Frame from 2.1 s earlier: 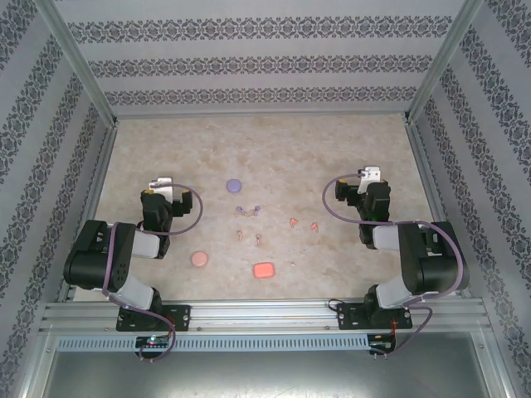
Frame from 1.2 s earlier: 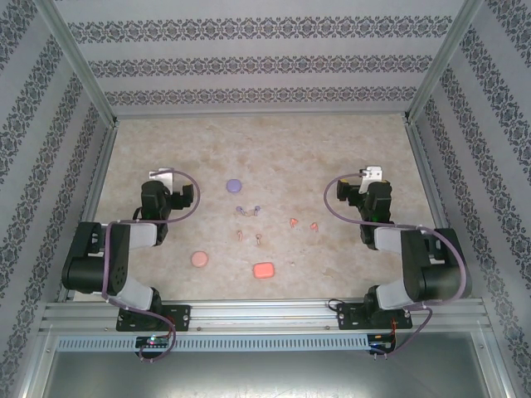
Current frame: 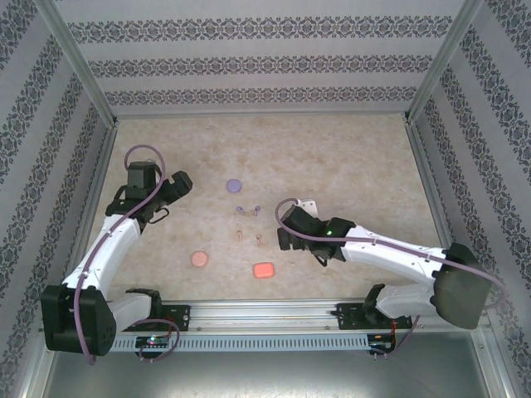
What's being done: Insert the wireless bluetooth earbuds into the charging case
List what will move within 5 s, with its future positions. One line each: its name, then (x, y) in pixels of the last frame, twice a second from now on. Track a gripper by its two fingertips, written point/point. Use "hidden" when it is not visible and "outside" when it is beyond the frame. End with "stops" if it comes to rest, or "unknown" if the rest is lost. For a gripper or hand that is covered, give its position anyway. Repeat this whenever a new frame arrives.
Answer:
coral charging case: (264, 269) (264, 269) (264, 269) (264, 269) (264, 269) (264, 269) (274, 234) (284, 199) (275, 176) (266, 171) (265, 170)
robot's left gripper: (161, 196)/(186, 182) (167, 204)/(190, 189) (170, 204)/(192, 189) (171, 204)/(193, 190) (171, 204)/(194, 190) (172, 203)/(195, 189) (176, 202)/(198, 185) (198, 193)/(217, 181) (234, 187)/(253, 183) (257, 178)/(269, 176) (260, 174)/(268, 173)
robot's right gripper: (287, 234)/(317, 230) (286, 243)/(316, 242) (257, 250)/(286, 246) (253, 263)/(281, 261) (254, 269)/(278, 267) (254, 269)/(277, 269) (260, 268)/(277, 268) (277, 198)/(292, 206) (270, 164)/(279, 177) (262, 161)/(270, 175) (262, 161)/(270, 175)

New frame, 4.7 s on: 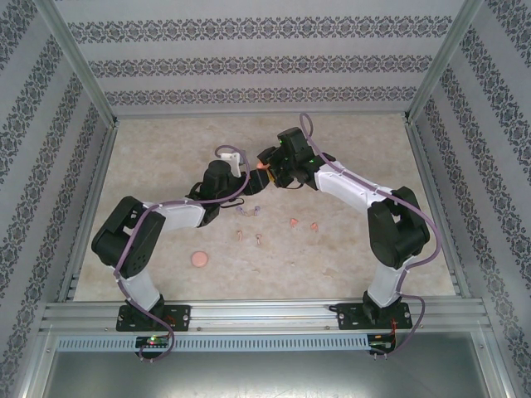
coral charging case: (265, 170) (265, 169) (266, 168) (272, 169) (279, 170) (281, 170) (280, 168) (280, 164) (281, 156) stops
robot's left gripper: (258, 176)/(269, 174) (262, 172)/(267, 171) (265, 171)/(268, 171) (272, 171)/(274, 172) (278, 172)/(281, 173) (278, 173)/(280, 174) (278, 172)/(280, 173) (279, 168)/(280, 168) (279, 159)/(281, 159) stops
robot's right gripper: (262, 161)/(270, 175) (262, 161)/(270, 175) (264, 156)/(274, 174) (299, 148)/(314, 160) (289, 169)/(303, 169) (285, 171)/(296, 171) (298, 174)/(308, 177) (294, 171)/(300, 177) (292, 161)/(294, 168) (292, 157)/(294, 164) (295, 154)/(296, 160)

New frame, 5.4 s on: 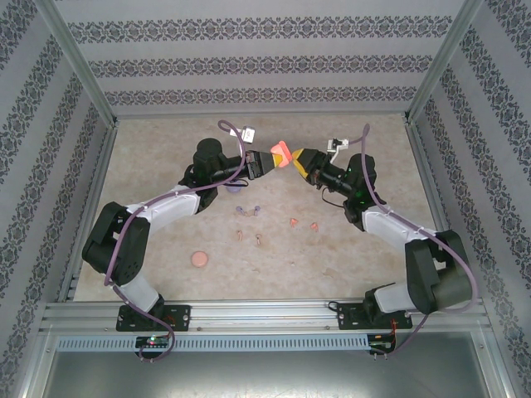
coral charging case: (281, 153) (282, 155) (282, 154) (281, 148) (294, 142) (298, 146) (295, 151) (290, 152) (285, 153) stops
robot's left gripper: (279, 158)/(281, 158) (281, 160)/(283, 160) (281, 159)/(283, 159) (278, 160)/(286, 161) (266, 151)/(281, 157) (257, 144)/(272, 152) (268, 149)/(279, 155) (275, 154)/(282, 157) (278, 156)/(282, 158) (281, 158)/(283, 159) (279, 161)/(280, 162)
robot's right gripper: (293, 154)/(294, 160) (289, 154)/(289, 159) (288, 156)/(288, 157) (289, 151)/(289, 152) (304, 143)/(304, 143) (308, 146)/(308, 146) (301, 152)/(302, 152) (292, 150)/(292, 151) (292, 150)/(292, 151) (291, 151)/(291, 151) (295, 144)/(310, 151)

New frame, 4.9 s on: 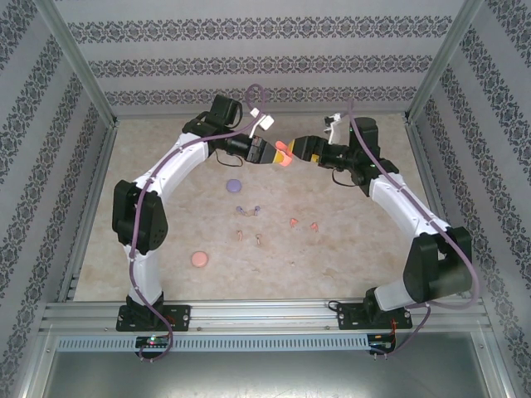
coral charging case: (284, 154) (273, 153) (257, 148) (243, 149) (240, 152) (237, 145) stops
robot's left gripper: (280, 158)/(282, 159) (271, 157)/(272, 159) (257, 158)/(260, 160) (244, 152)/(248, 155) (239, 158)/(243, 160) (238, 151)/(242, 153) stops
robot's right gripper: (290, 146)/(303, 151) (321, 141)/(348, 146) (359, 137)/(392, 146) (330, 171)/(360, 178) (294, 209)/(315, 211) (289, 217)/(305, 221) (285, 216)/(299, 219) (287, 218)/(300, 222) (289, 219)/(299, 222) (290, 218)/(296, 220) (287, 198)/(293, 200)

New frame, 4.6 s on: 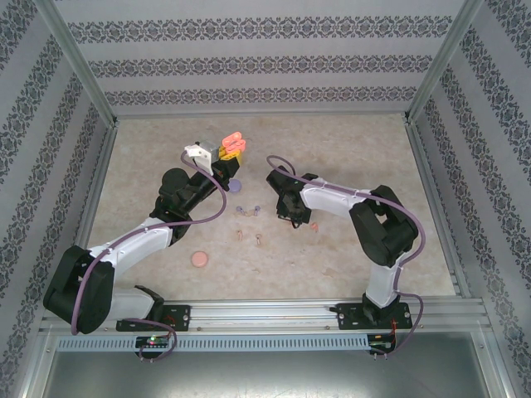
coral charging case: (234, 143) (238, 141) (242, 139) (249, 136) (251, 133) stops
robot's left gripper: (235, 149)/(238, 151) (239, 149)/(243, 152) (243, 146)/(246, 150) (248, 139)/(252, 143) (252, 138)/(256, 141) (250, 135)/(254, 139) stops
robot's right gripper: (288, 216)/(295, 218) (286, 188)/(292, 190) (284, 138)/(291, 140) (275, 121)/(281, 121) (256, 124)/(261, 124) (251, 121)/(256, 121) (248, 125)/(253, 125) stops

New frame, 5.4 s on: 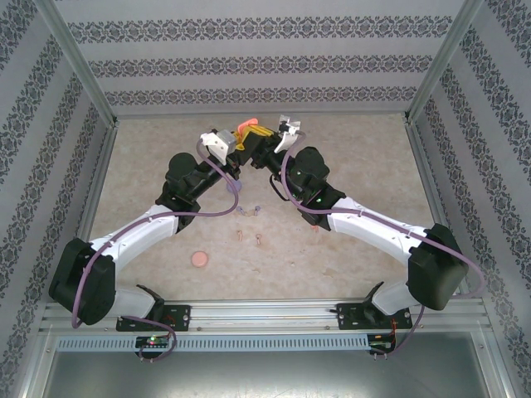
robot's right gripper: (245, 130)/(250, 129) (243, 133)/(252, 132) (245, 128)/(259, 129) (253, 127)/(269, 130) (300, 141)/(316, 147) (303, 196)/(323, 200) (307, 225)/(322, 222) (306, 227)/(320, 224) (308, 227)/(320, 224) stops

